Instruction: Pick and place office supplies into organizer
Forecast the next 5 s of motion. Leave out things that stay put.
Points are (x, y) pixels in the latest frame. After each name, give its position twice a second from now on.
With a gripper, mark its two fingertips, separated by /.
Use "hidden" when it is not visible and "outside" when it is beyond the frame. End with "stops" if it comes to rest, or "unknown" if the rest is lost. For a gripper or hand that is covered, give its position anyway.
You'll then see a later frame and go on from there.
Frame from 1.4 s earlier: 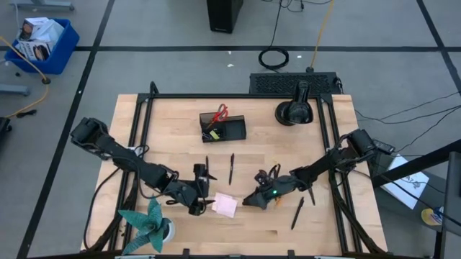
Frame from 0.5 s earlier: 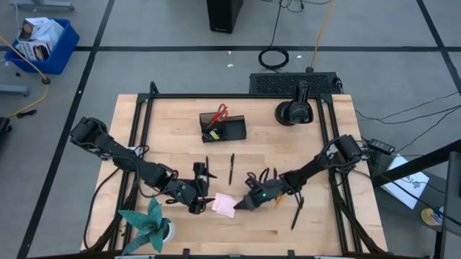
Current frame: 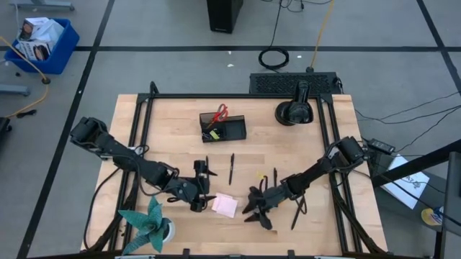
robot's left gripper: (218, 175)/(217, 196) (219, 166)/(220, 186) (219, 165)/(220, 185) (218, 165)/(220, 185) (218, 165)/(220, 185) (218, 167)/(219, 187) stops
robot's right gripper: (243, 220)/(241, 213) (244, 206)/(242, 200) (242, 210)/(242, 210) (239, 215)/(239, 215) (234, 209)/(234, 209) (232, 203)/(232, 203) (238, 203)/(237, 203) (234, 192)/(234, 190) (233, 197)/(234, 194) stops

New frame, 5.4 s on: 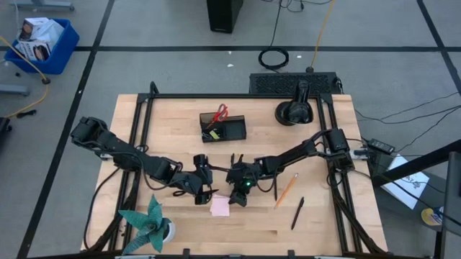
pink sticky note pad: (220, 206) (219, 206) (219, 206) (219, 210) (220, 201) (221, 192) (228, 172) (236, 147) (240, 129) stops
robot's right gripper: (229, 204)/(230, 200) (228, 203)/(229, 198) (227, 201)/(228, 198) (227, 200)/(227, 200) (227, 199)/(227, 199) (229, 186)/(229, 186) (238, 166)/(238, 166) (246, 143)/(246, 143) (245, 122)/(245, 122) (250, 116)/(250, 116) (241, 120)/(241, 120)

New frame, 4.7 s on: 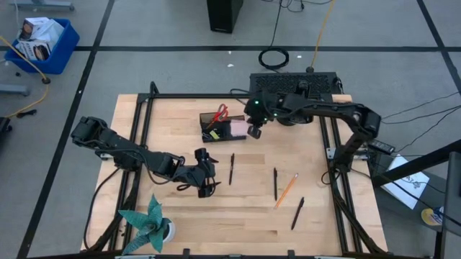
robot's left gripper: (219, 162)/(221, 182) (219, 163)/(220, 183) (219, 163)/(220, 183) (219, 163)/(220, 183) (218, 163)/(219, 183) (219, 159)/(224, 177) (225, 162)/(231, 179) (226, 164)/(229, 183) (226, 164)/(228, 177) stops
robot's right gripper: (247, 121)/(247, 121) (241, 117)/(241, 117) (241, 122)/(241, 122) (236, 123)/(238, 119) (238, 124)/(240, 116) (244, 144)/(246, 135) (256, 172)/(258, 165) (256, 186)/(258, 180) (266, 183)/(269, 179) (273, 185)/(277, 183) (274, 180)/(278, 178)

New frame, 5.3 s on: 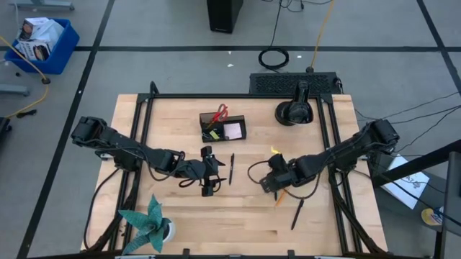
black pen: (275, 184) (275, 184) hidden hidden hidden hidden hidden (256, 175) (254, 177) (250, 180) (240, 176)
robot's left gripper: (226, 165)/(226, 178) (225, 165)/(225, 178) (225, 165)/(226, 178) (226, 165)/(226, 178) (226, 165)/(226, 178) (227, 165)/(228, 178) (231, 164)/(232, 177) (232, 164)/(233, 177) (230, 161)/(232, 174) (223, 162)/(219, 174) (218, 160)/(215, 172)
robot's right gripper: (269, 177)/(273, 174) (271, 181)/(275, 178) (269, 178)/(274, 176) (273, 180)/(277, 179) (275, 180)/(277, 180) (274, 178)/(275, 178) (267, 175)/(268, 175) (254, 174)/(255, 173) (253, 175)/(253, 174) (246, 178)/(246, 177) (235, 173)/(236, 172)

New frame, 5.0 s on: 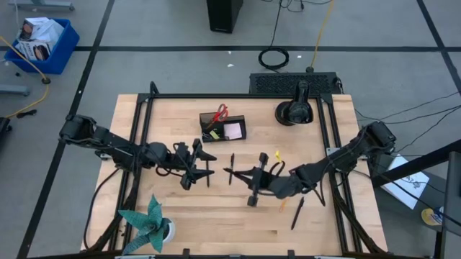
black pen: (240, 176) (233, 170) (230, 167) (230, 167) (230, 167) (230, 167) (230, 166) (229, 166) (227, 164) (221, 158) (215, 145)
robot's left gripper: (218, 160)/(215, 172) (218, 159)/(216, 170) (218, 156)/(217, 168) (218, 153)/(217, 164) (226, 155)/(225, 167) (226, 155)/(225, 166) (226, 158)/(226, 164) (226, 159)/(226, 162) (225, 158)/(226, 160) (224, 156)/(224, 158) (214, 141)/(215, 143)
robot's right gripper: (235, 173)/(236, 172) (228, 167)/(229, 166) (225, 164)/(225, 163) (224, 165)/(224, 164) (224, 163)/(224, 162) (224, 163)/(224, 162) (224, 164)/(224, 163) (224, 164)/(225, 162) (227, 165)/(228, 162) (241, 163)/(242, 159) (248, 174)/(250, 170)

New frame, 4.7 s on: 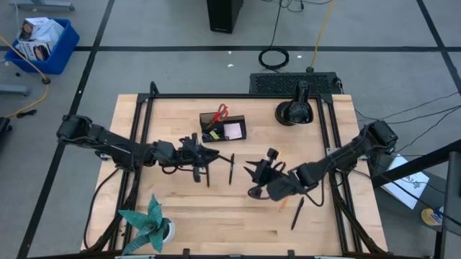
black pen: (218, 155) (212, 137) (206, 119) (201, 106) (203, 112) (206, 117) (209, 119) stops
robot's left gripper: (221, 153)/(221, 155) (211, 131)/(212, 133) (201, 108)/(203, 109) (200, 100)/(202, 102) (207, 104)/(209, 106) (207, 108)/(209, 110) (209, 116)/(211, 118) (206, 113)/(214, 119) (208, 110)/(215, 118) (211, 128)/(214, 139) (218, 145)/(220, 158)
robot's right gripper: (244, 165)/(246, 161) (250, 175)/(251, 171) (247, 174)/(249, 170) (247, 175)/(248, 172) (247, 175)/(248, 172) (247, 177)/(248, 173) (247, 177)/(248, 173) (247, 177)/(248, 173) (248, 175)/(250, 172) (249, 193)/(249, 189) (260, 202)/(261, 199)

